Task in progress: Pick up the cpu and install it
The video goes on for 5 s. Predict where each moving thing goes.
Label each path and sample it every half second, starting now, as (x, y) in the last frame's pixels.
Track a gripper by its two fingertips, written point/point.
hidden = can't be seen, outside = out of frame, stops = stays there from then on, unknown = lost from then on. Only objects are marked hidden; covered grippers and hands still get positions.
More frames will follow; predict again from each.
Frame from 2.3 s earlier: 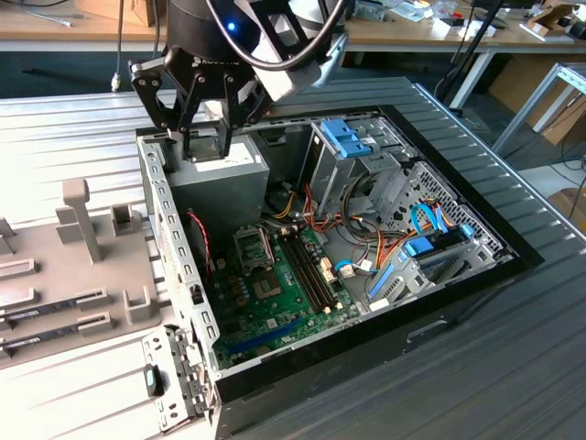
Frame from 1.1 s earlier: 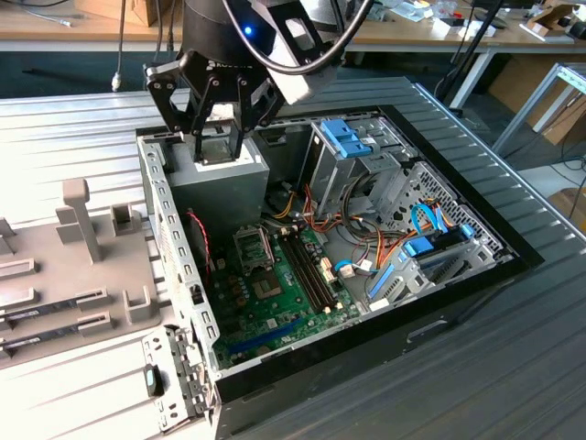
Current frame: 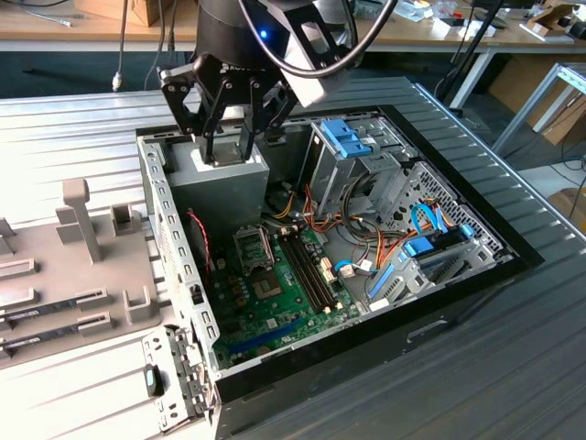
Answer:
square silver CPU chip: (227, 154) (232, 155) (237, 156) (242, 157) (246, 158) (251, 159) (255, 160) (260, 161) (266, 162) (272, 163) (278, 164)
gripper: (242, 154)/(209, 158) (247, 155)/(214, 158) (252, 156)/(219, 159) (256, 157)/(223, 160) (261, 158)/(228, 161) (265, 159)/(232, 162) (269, 160)/(237, 163) (274, 161)/(242, 164) (279, 161)/(247, 165) (285, 162)/(254, 165) (289, 162)/(259, 165)

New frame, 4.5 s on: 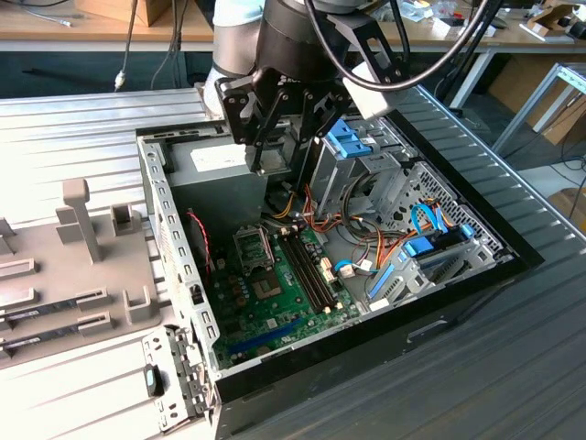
square silver CPU chip: (272, 163) (278, 164) (283, 167) (287, 170) (288, 173) (289, 175) (290, 178) (291, 181) (291, 183) stops
gripper: (285, 162)/(254, 165) (289, 162)/(259, 165) (295, 164)/(265, 167) (299, 168)/(268, 172) (302, 173)/(272, 177) (304, 176)/(274, 180) (304, 178)/(274, 182) (304, 180)/(274, 184) (304, 182)/(274, 186) stops

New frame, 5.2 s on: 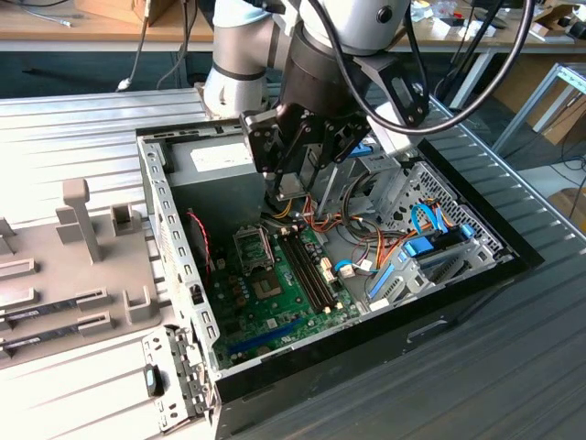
square silver CPU chip: (290, 187) (290, 189) (290, 190) (289, 192) (289, 193) (289, 195) (288, 196) (288, 198) (287, 200) stops
gripper: (303, 185)/(273, 190) (302, 187)/(273, 191) (302, 189)/(273, 193) (302, 190)/(272, 194) (301, 192)/(272, 196) (301, 193)/(272, 197) (301, 195)/(272, 199) (300, 196)/(271, 200) (300, 198)/(271, 202) stops

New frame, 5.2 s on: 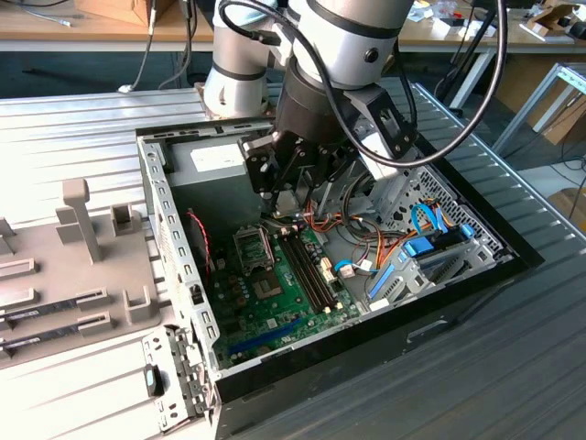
square silver CPU chip: (287, 203) (286, 205) (286, 207) (286, 208) (286, 210) (285, 212) (285, 213) (285, 215) (284, 216) stops
gripper: (299, 202)/(270, 207) (298, 204)/(270, 208) (298, 205)/(270, 209) (297, 207)/(269, 211) (297, 208)/(269, 213) (296, 210)/(268, 215) (296, 212)/(268, 216) (295, 213)/(268, 218) stops

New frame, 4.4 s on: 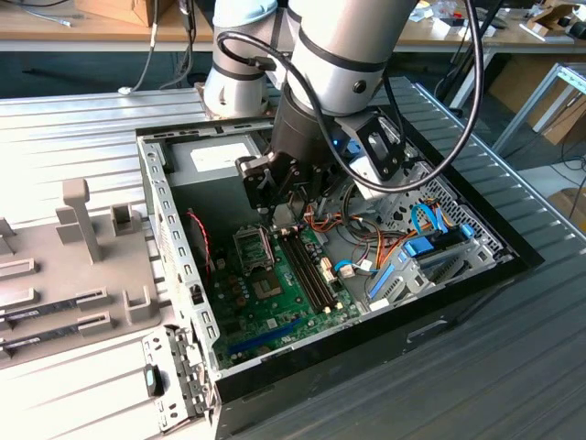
square silver CPU chip: (284, 217) (283, 219) (283, 221) (282, 222) (282, 224) (282, 227) (281, 229) (281, 231) (280, 234) (280, 237) (281, 241)
gripper: (294, 215)/(267, 220) (294, 217)/(267, 222) (293, 218)/(266, 223) (293, 220)/(266, 225) (292, 222)/(266, 227) (292, 224)/(265, 229) (291, 226)/(265, 231) (291, 227)/(264, 232) (289, 231)/(263, 236) stops

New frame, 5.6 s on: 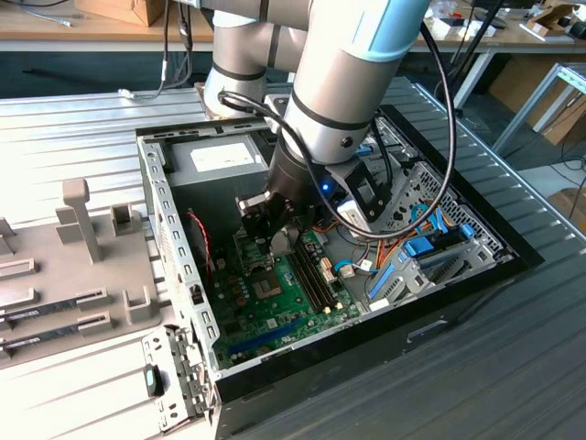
square silver CPU chip: (281, 245) (283, 250) (284, 256) (285, 257) (285, 258) (285, 258) (285, 259) stops
gripper: (290, 241)/(264, 246) (294, 252)/(268, 257) (295, 254)/(269, 260) (294, 255)/(269, 261) (294, 256)/(269, 262) stops

